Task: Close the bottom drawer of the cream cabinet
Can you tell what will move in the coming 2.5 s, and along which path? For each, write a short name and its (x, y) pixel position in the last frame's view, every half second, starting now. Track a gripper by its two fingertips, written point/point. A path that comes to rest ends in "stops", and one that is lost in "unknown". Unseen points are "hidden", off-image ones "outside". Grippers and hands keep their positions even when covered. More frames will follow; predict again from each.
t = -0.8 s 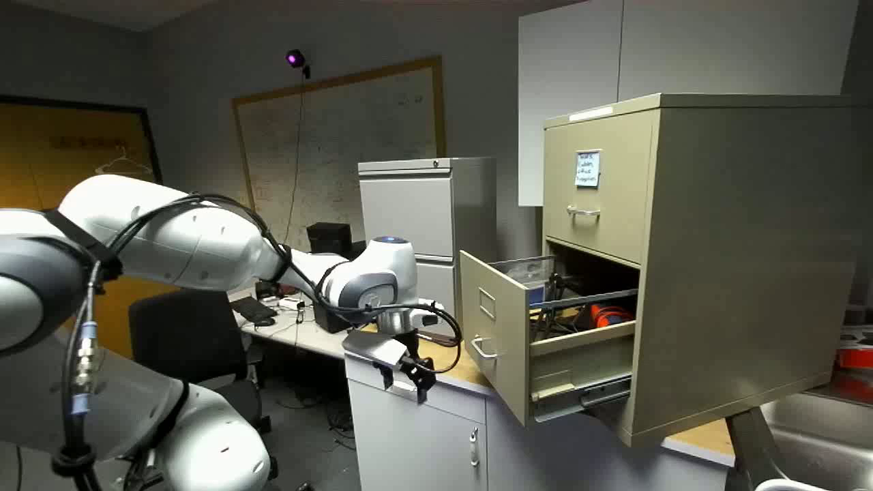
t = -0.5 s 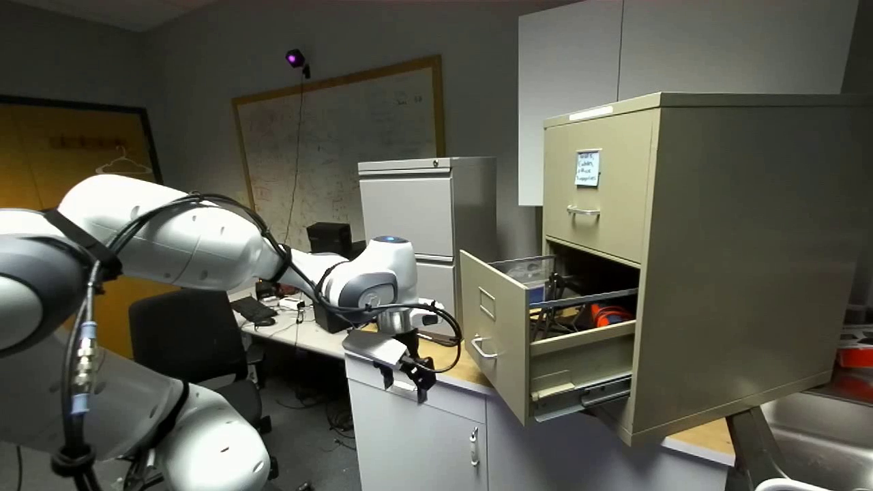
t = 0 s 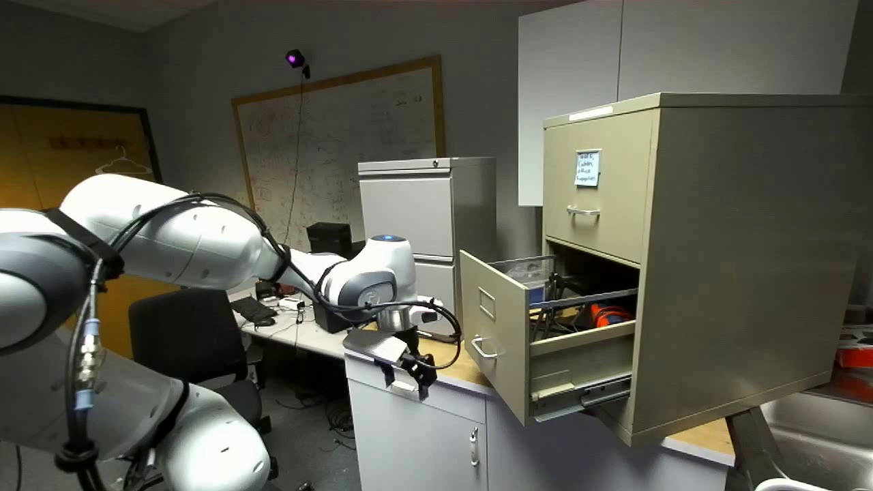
cream cabinet drawer with metal handle: (542, 334) (542, 334) (542, 334) (542, 334) (552, 331) (562, 329)
gripper: (423, 398)/(392, 385) (426, 366)/(400, 364) (418, 343)/(411, 347) (435, 331)/(434, 331) (475, 290)/(474, 291) (507, 273)/(507, 275)

